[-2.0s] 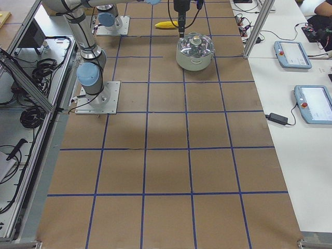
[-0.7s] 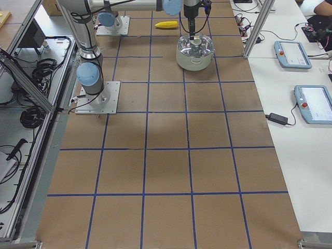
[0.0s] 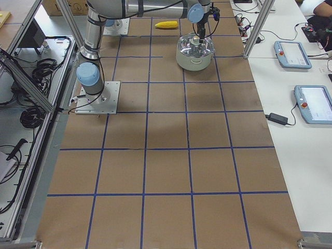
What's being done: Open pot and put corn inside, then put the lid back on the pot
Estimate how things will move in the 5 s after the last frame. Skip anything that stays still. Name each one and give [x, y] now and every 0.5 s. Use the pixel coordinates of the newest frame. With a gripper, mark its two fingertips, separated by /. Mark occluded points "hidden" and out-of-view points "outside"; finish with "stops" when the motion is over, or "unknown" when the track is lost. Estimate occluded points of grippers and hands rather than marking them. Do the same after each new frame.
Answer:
glass pot lid: [195, 45] [195, 45] [195, 45] [195, 45] [195, 45] [196, 42] [199, 36] [201, 30] [201, 27] [192, 31] [181, 37]
robot's left gripper: outside outside outside outside outside outside outside outside [172, 1]/[172, 7] [170, 15]/[170, 22] [170, 22]/[170, 27]
robot's right gripper: [198, 34]/[200, 42] [200, 35]/[202, 43] [199, 35]/[201, 44] [198, 36]/[201, 44] [197, 37]/[199, 43] [197, 39]/[198, 43] [200, 32]/[201, 37] [206, 19]/[208, 23] [202, 18]/[204, 24] [190, 15]/[192, 21] [185, 27]/[187, 33]

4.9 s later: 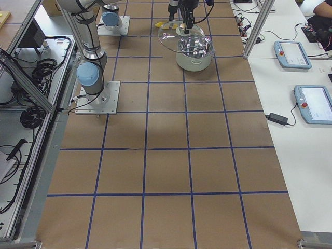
glass pot lid: [182, 36] [180, 38] [178, 40] [178, 41] [178, 42] [178, 43] [177, 45] [178, 47] [179, 47] [182, 44] [185, 40]
yellow corn cob: [167, 24] [173, 21] [179, 17] [186, 22] [194, 31] [196, 41] [196, 50] [196, 54] stops
robot's left gripper: [170, 21]/[170, 27] [171, 23]/[171, 25] [181, 17]/[181, 19] [192, 19]/[193, 20] [199, 30]/[199, 32] [201, 39]/[201, 41] [202, 31]/[202, 39] [198, 10]/[198, 18] outside outside outside
robot's right gripper: [186, 25]/[188, 31] [183, 31]/[185, 37] [182, 31]/[183, 37] [182, 32]/[183, 38] [182, 32]/[183, 38] [180, 36]/[181, 42] [179, 37]/[180, 43] [182, 38]/[183, 44] [182, 39]/[183, 45] [185, 34]/[186, 40] [189, 32]/[190, 37]

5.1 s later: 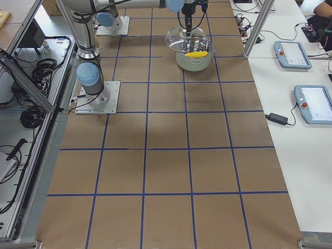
glass pot lid: [186, 39] [193, 43] [193, 43] stops
robot's right gripper: [190, 33]/[191, 38] [194, 35]/[194, 39] [195, 36]/[195, 41] [196, 37]/[197, 41] [197, 39]/[197, 43] [197, 40]/[198, 45] [198, 40]/[199, 45] [200, 34]/[201, 42] [207, 27]/[209, 36] [205, 22]/[210, 31] [196, 22]/[199, 31]

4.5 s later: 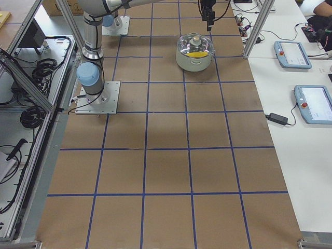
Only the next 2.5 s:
robot's right gripper: [205, 22]/[210, 31] [196, 22]/[199, 31] [185, 24]/[187, 34] [179, 26]/[180, 36] [183, 30]/[185, 40] [185, 33]/[187, 42]

